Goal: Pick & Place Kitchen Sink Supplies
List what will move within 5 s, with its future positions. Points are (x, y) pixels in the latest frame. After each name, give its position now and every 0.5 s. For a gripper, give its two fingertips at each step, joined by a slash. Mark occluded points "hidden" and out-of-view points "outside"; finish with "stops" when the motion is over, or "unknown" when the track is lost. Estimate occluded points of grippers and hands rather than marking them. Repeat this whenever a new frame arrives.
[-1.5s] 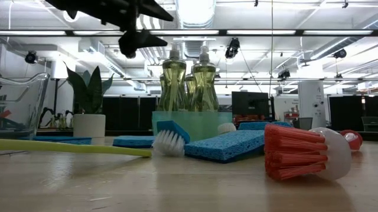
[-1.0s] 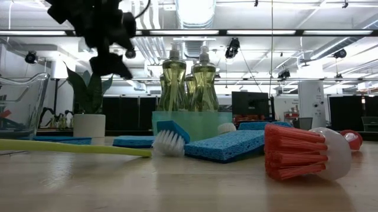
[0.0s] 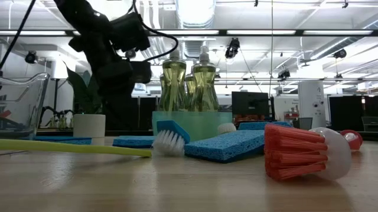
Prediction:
blue sponge: (136, 141) (132, 131) (128, 122) (112, 101) (47, 35) hidden hidden hidden hidden hidden hidden
robot's left gripper: (133, 120)/(135, 113) (131, 132)/(132, 129) (130, 130)/(130, 129) (114, 84)/(114, 84) (40, 4)/(40, 4) outside outside outside outside outside (62, 36)/(49, 18)

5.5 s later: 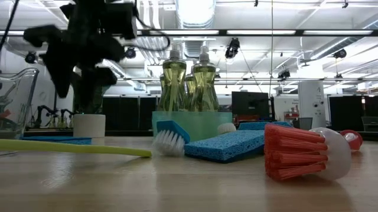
blue sponge: (58, 141) (58, 141) (57, 141) (58, 104) (59, 67) (41, 26) hidden hidden hidden hidden hidden
robot's left gripper: (82, 95)/(63, 85) (71, 126)/(48, 121) (61, 131)/(51, 130) (57, 121)/(56, 121) (69, 60)/(69, 60) outside outside outside outside outside outside

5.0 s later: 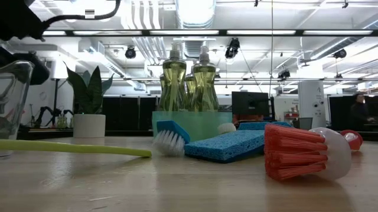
blue sponge: (265, 128) (265, 128) (265, 128) (265, 128) (265, 128) (265, 128) hidden hidden hidden (276, 117) hidden
blue sponge: (229, 145) (229, 145) (229, 145) (229, 145) (229, 145) (229, 143) (231, 133) (232, 122) (226, 127) (224, 131) (226, 138)
clear plastic bin: (2, 108) (11, 110) (19, 113) (24, 115) stops
robot's left gripper: outside outside outside (116, 4)/outside outside outside outside outside outside outside outside
robot's right gripper: outside outside outside (235, 6)/(236, 8) (237, 30)/(256, 52) (250, 76)/(275, 97) (266, 103)/(286, 117) (270, 135)/(284, 139) (276, 131)/(276, 131) (269, 61)/(269, 61) outside

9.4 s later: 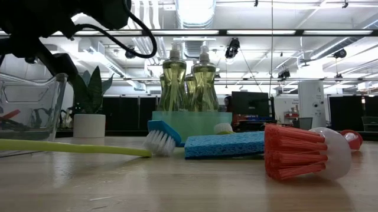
blue sponge: (229, 145) (229, 145) (229, 145) (229, 145) (229, 145) (229, 145) (228, 146) (225, 134) (216, 72) hidden hidden
robot's left gripper: outside outside outside outside outside (81, 17)/outside (105, 26)/outside (111, 20)/outside (119, 9)/outside outside outside
robot's right gripper: outside outside outside outside outside (244, 49)/(243, 71) (258, 124)/(254, 133) (254, 132)/(253, 135) (246, 76)/(246, 76) (205, 3)/(206, 4) outside

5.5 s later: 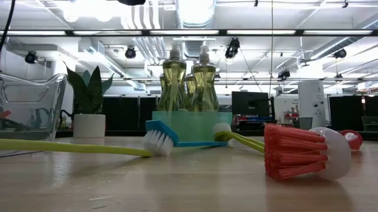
blue sponge: hidden hidden hidden hidden (5, 34) (13, 92) stops
robot's right gripper: outside outside outside outside outside outside outside outside (288, 50)/(273, 64) (352, 95)/(309, 108) (347, 156)/(307, 153)

